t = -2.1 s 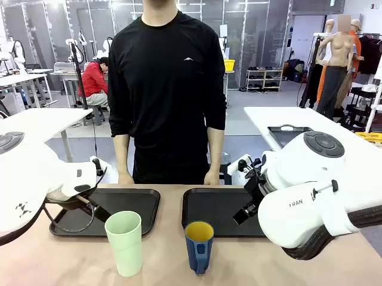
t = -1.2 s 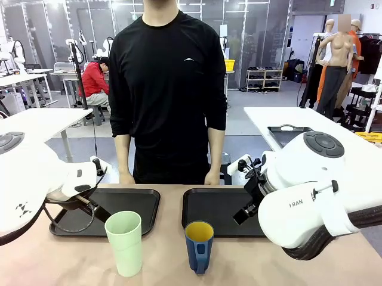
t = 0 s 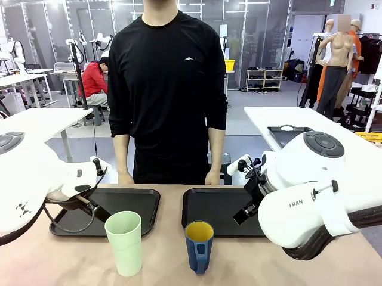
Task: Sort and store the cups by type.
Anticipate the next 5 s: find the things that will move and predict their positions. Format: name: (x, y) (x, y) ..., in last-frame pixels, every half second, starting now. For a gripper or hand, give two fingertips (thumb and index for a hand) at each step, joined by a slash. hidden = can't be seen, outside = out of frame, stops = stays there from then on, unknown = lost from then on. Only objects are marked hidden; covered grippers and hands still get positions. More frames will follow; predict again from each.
hand on the left: (133, 188)/(127, 194) (133, 188)/(127, 194) (133, 188)/(127, 194) (132, 188)/(127, 194) (132, 188)/(127, 194) (133, 188)/(127, 194) (133, 188)/(128, 194) (137, 186)/(130, 193) (139, 181)/(130, 192) (141, 173)/(128, 191) (143, 165)/(125, 189)
hand on the right: (207, 187)/(211, 194) (207, 187)/(211, 194) (206, 187)/(211, 194) (206, 187)/(210, 194) (205, 187)/(210, 194) (205, 187)/(210, 194) (205, 187)/(210, 194) (204, 186)/(209, 193) (205, 184)/(209, 191) (205, 181)/(208, 187) (206, 178)/(207, 183)
robot's left gripper: (108, 220)/(89, 207) (117, 198)/(98, 185) (127, 171)/(105, 159) (128, 175)/(107, 162) (128, 180)/(106, 168) (97, 179)/(74, 172) (82, 182)/(58, 179) (80, 180)/(56, 179) stops
robot's right gripper: (258, 206)/(238, 221) (247, 187)/(227, 203) (240, 164)/(215, 180) (240, 164)/(215, 180) (241, 164)/(215, 179) (277, 165)/(250, 172) (287, 177)/(262, 179) stops

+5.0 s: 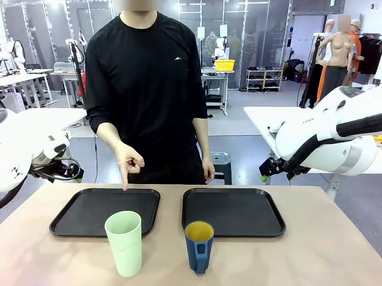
hand on the right: (206, 178)/(207, 183) (210, 180)/(212, 186) (214, 183)/(218, 188) stops
robot's left gripper: (80, 181)/(55, 180) (80, 181)/(56, 180) (80, 181)/(56, 180) (80, 182)/(56, 181) (64, 190)/(40, 184) (36, 200)/(22, 182) (30, 207)/(32, 184) (23, 218)/(36, 197) (22, 218)/(35, 197) (31, 225)/(48, 203) (59, 244)/(80, 221)

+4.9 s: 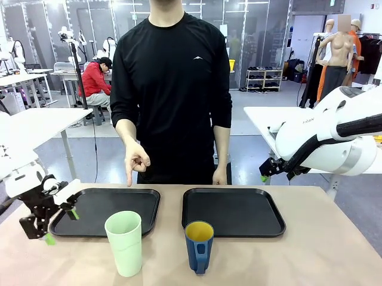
robot's left gripper: (53, 243)/(75, 220) (77, 237)/(94, 211) (82, 244)/(99, 217) (84, 244)/(103, 218) (83, 240)/(103, 215) (84, 241)/(104, 216) (90, 243)/(109, 220) (102, 243)/(120, 221) (108, 247)/(127, 225) (113, 251)/(132, 229) (117, 255)/(137, 233)

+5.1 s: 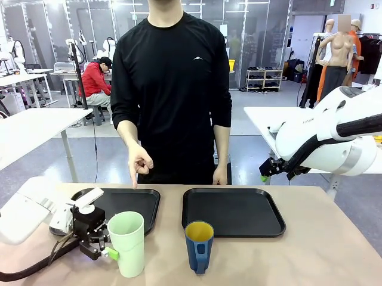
light green cup: (127, 243) (129, 243) (128, 240) (127, 235) (126, 231) (113, 224) (102, 217) stops
hand on the left: (152, 167)/(135, 188) (151, 167)/(134, 189) (147, 172)/(134, 189) (143, 178)/(134, 189) (138, 184)/(135, 189) (136, 184)/(133, 190) (134, 175)/(130, 179) (127, 127)/(121, 123) (123, 93)/(114, 85) (128, 120)/(118, 123) (134, 147)/(121, 162)
hand on the right: (214, 184)/(218, 189) (214, 185)/(218, 190) (213, 185)/(217, 191) (212, 186)/(216, 192) (211, 187)/(215, 194) (209, 187)/(214, 194) (208, 186)/(213, 193) (209, 186)/(214, 193) (210, 185)/(214, 191) (208, 184)/(212, 190) (205, 183)/(210, 188)
robot's left gripper: (118, 256)/(138, 234) (122, 258)/(143, 236) (129, 256)/(144, 241) (135, 252)/(140, 247) (121, 246)/(140, 226) (102, 232)/(122, 212) (97, 233)/(118, 212) stops

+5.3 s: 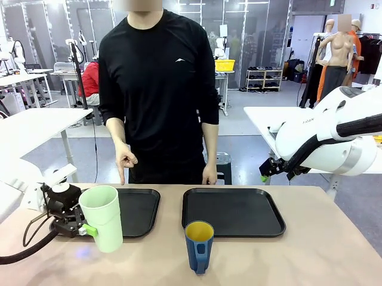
light green cup: (102, 217) (95, 206) (94, 198) (93, 191) (92, 187) (93, 192) (95, 194) stops
hand on the left: (137, 163)/(123, 185) (143, 162)/(129, 183) (144, 162)/(129, 183) (144, 162)/(129, 182) (144, 162)/(129, 182) (145, 163)/(130, 183) (145, 163)/(130, 183) (145, 163)/(133, 179) (140, 172)/(135, 180) (136, 181)/(134, 185) (135, 182)/(132, 188)
hand on the right: (204, 183)/(209, 187) (213, 185)/(217, 191) stops
robot's left gripper: (98, 233)/(118, 213) (92, 221)/(110, 202) (89, 198)/(100, 181) (92, 195)/(102, 180) (92, 197)/(102, 183) (93, 203)/(103, 189) (95, 205)/(105, 190) (94, 206)/(105, 191) (92, 206)/(103, 191) (81, 205)/(91, 189) (56, 208)/(68, 191)

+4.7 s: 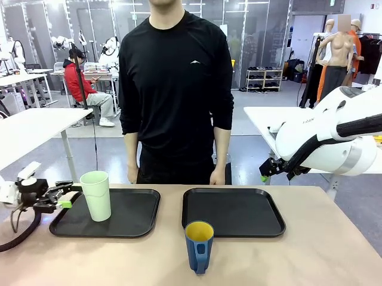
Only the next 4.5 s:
hand on the left: (135, 182)/(133, 187) (134, 183)/(132, 188) (135, 184)/(132, 189) (135, 184)/(132, 189) (135, 182)/(133, 188) (133, 182)/(131, 187) (129, 182)/(127, 188) (127, 182)/(125, 189) (126, 182)/(123, 189) (131, 184)/(129, 190)
hand on the right: (211, 185)/(215, 192) (211, 185)/(215, 191) (212, 185)/(216, 191) (212, 185)/(216, 191) (203, 182)/(208, 185) (199, 67)/(210, 65) (185, 163)/(198, 190) (182, 164)/(195, 190) stops
robot's left gripper: (72, 206)/(83, 190) (49, 208)/(61, 190) (52, 216)/(59, 197) stops

